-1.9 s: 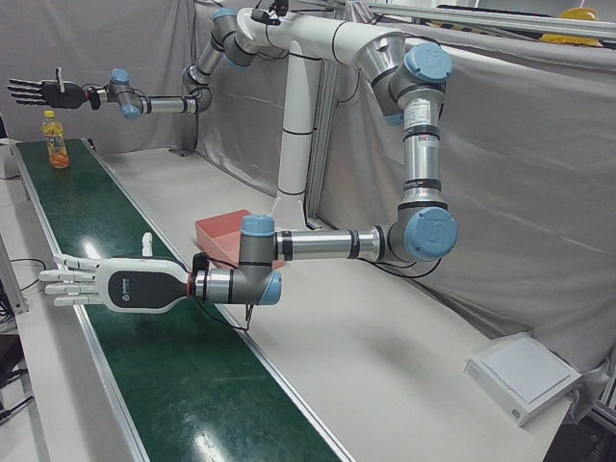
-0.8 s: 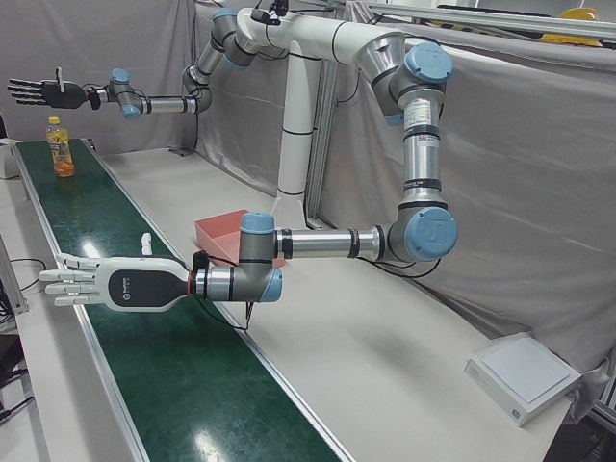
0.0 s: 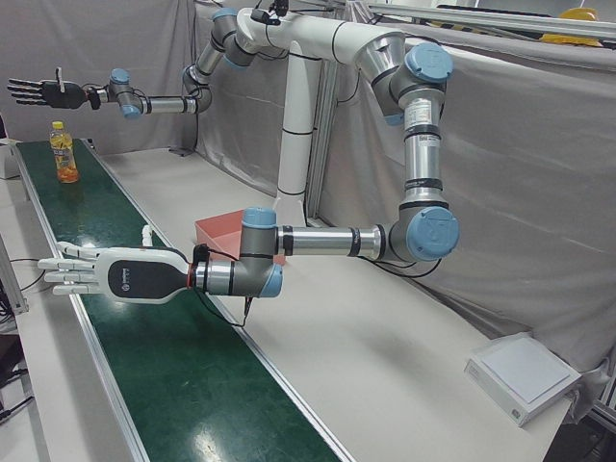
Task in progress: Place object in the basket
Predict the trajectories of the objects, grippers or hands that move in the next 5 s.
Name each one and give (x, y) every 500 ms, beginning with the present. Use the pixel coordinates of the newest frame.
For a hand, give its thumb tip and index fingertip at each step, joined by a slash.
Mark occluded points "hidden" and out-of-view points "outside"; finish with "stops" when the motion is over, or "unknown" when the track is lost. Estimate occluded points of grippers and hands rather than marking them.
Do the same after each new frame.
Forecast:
yellow-capped drink bottle: (64, 154) (66, 159) (69, 163) (71, 167) (74, 171) (78, 176) (81, 181) (84, 187) (88, 193) (92, 198) (96, 205)
right robot hand: (147, 227)/(58, 244) (150, 224)/(60, 241) (153, 225)/(64, 242) (156, 226)/(69, 244) (158, 229)/(72, 249) (157, 234)/(72, 255) (155, 237)/(74, 259) (154, 232)/(69, 252) (151, 230)/(66, 250) (147, 229)/(64, 249) (146, 225)/(61, 244)

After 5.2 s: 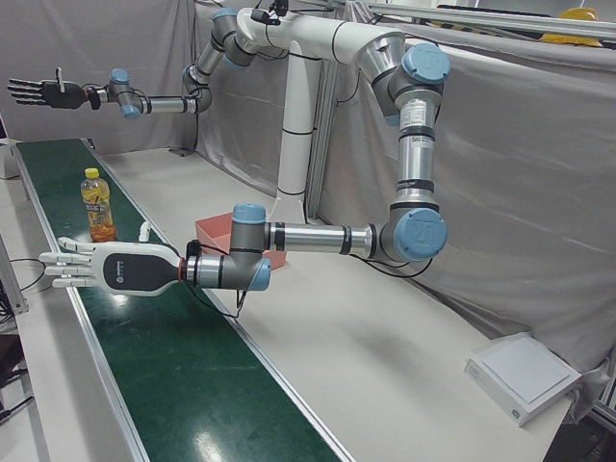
yellow-capped drink bottle: (98, 208) (103, 215) (107, 223) (112, 231) (116, 233) (120, 234) (126, 232) (148, 210) (171, 188) (200, 197) (231, 211)
right robot hand: (146, 223)/(60, 241) (144, 222)/(61, 238) (143, 220)/(63, 235) (143, 218)/(66, 232) (141, 218)/(78, 229) (139, 218)/(90, 227) (141, 216)/(105, 221) (163, 197)/(133, 200) (185, 178)/(160, 179) (215, 186)/(191, 188) (246, 199)/(222, 203)

